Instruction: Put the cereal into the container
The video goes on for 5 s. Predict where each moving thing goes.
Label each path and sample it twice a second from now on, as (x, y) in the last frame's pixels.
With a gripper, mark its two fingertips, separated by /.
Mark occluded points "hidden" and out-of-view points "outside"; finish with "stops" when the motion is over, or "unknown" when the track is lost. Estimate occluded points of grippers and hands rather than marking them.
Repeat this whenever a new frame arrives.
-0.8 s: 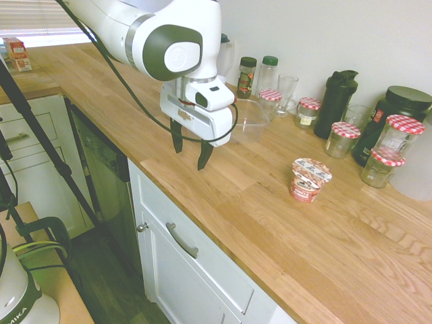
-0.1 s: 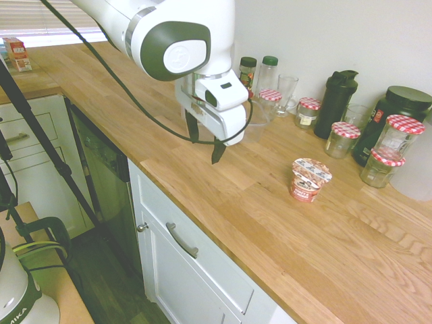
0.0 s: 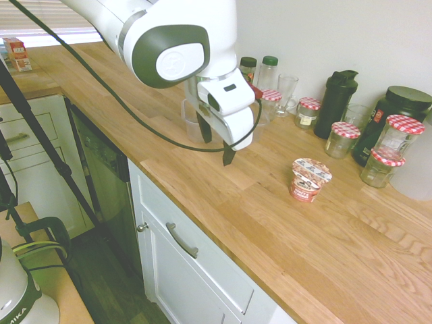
red and white cereal cup: (309, 180) (309, 180) (309, 180) (313, 179) (319, 178) (323, 176) (320, 171) (306, 156) (293, 141) (269, 122) (229, 102)
gripper: (225, 161)/(206, 141) (270, 178)/(254, 154) (298, 185)/(284, 161) (310, 188)/(296, 165) (319, 189)/(304, 167) (325, 189)/(310, 169) (327, 187)/(311, 167) (326, 183)/(313, 167) (312, 168)/(299, 154) (268, 123)/(255, 114) (228, 103)/(218, 98)

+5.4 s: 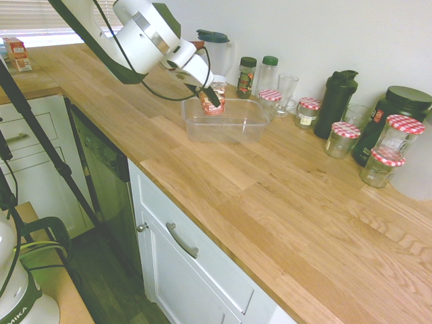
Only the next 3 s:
red and white cereal cup: (213, 99) (210, 108) (213, 114) (216, 120) (214, 121) (202, 120) (201, 120)
clear plastic container: (225, 120) (225, 120) (225, 120) (225, 120) (223, 120) (211, 119) (210, 119)
gripper: (216, 102)/(205, 98) (212, 112)/(200, 106) (222, 123)/(210, 117) (220, 124)/(208, 117) (213, 129)/(199, 120) (188, 118)/(173, 108) (184, 111)/(167, 101)

